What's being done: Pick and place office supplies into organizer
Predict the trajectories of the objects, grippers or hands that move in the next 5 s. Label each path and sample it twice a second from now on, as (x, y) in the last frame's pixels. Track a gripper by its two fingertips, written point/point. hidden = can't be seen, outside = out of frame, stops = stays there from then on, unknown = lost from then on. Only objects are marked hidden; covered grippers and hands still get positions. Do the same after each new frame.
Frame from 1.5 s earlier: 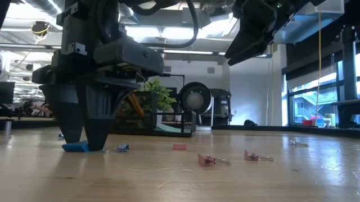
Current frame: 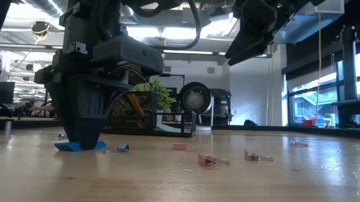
blue eraser: (80, 146) (97, 118) (114, 91) (128, 74) (129, 98) (127, 105) (127, 105) hidden hidden hidden hidden
robot's left gripper: (77, 150)/(85, 153) (86, 123)/(91, 123) (118, 54)/(118, 51) (131, 76)/(129, 77) (131, 99)/(130, 101) (129, 105)/(127, 107) (129, 104)/(126, 107) (121, 96)/(117, 98) (91, 75)/(81, 71) (70, 111)/(57, 110) (72, 126)/(59, 127)
robot's right gripper: (225, 58)/(228, 65) (225, 58)/(228, 65) (224, 57)/(228, 64) (217, 53)/(222, 61) stops

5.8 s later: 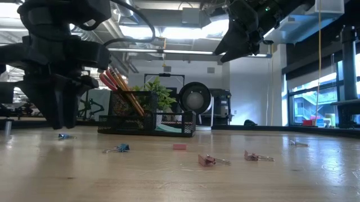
blue binder clip: (66, 136) (66, 136) (66, 136) (66, 136) (66, 136) (66, 136) (66, 136) (65, 137) (64, 137) (58, 132) (94, 108)
robot's left gripper: (72, 128)/(61, 129) (76, 128)/(61, 130) (74, 128)/(58, 130) (73, 128)/(57, 130) (75, 132)/(59, 135) (64, 143)/(47, 148) (62, 144)/(46, 148) (62, 144)/(50, 147) (61, 144)/(53, 146) (59, 139)/(54, 140) (101, 102)/(100, 103)

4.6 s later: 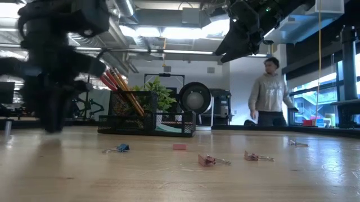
blue binder clip: (56, 131) (103, 102) (114, 111) (114, 114) hidden hidden hidden hidden hidden hidden hidden
robot's left gripper: (59, 133)/(54, 134) (106, 102)/(104, 104) (115, 112)/(114, 114) (116, 112)/(114, 115) (84, 98)/(77, 97) (23, 95)/(25, 91) outside outside outside outside outside

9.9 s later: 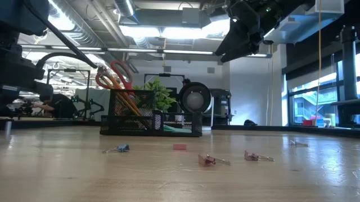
blue binder clip: hidden hidden (110, 98) (119, 107) (123, 124) (122, 128) stops
robot's left gripper: outside outside (96, 102)/(93, 104) (121, 106)/(120, 109) (123, 108)/(121, 111) (115, 83)/(113, 82) (52, 71)/(56, 63) outside outside outside outside

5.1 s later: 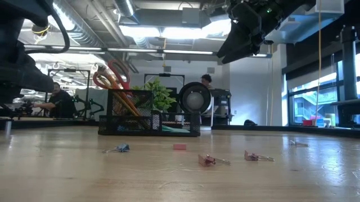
pink binder clip: hidden hidden hidden (36, 123) (98, 108) (116, 107) hidden hidden hidden hidden hidden
black mesh desk organizer: (145, 117) (145, 117) (145, 117) (145, 117) (145, 117) (148, 117) (155, 117) (162, 117) stops
robot's left gripper: outside outside outside (37, 120)/(43, 119) (106, 106)/(110, 105) (117, 107)/(122, 106) (120, 107)/(125, 106) (128, 89)/(131, 80) (115, 15)/outside outside (128, 14)/outside

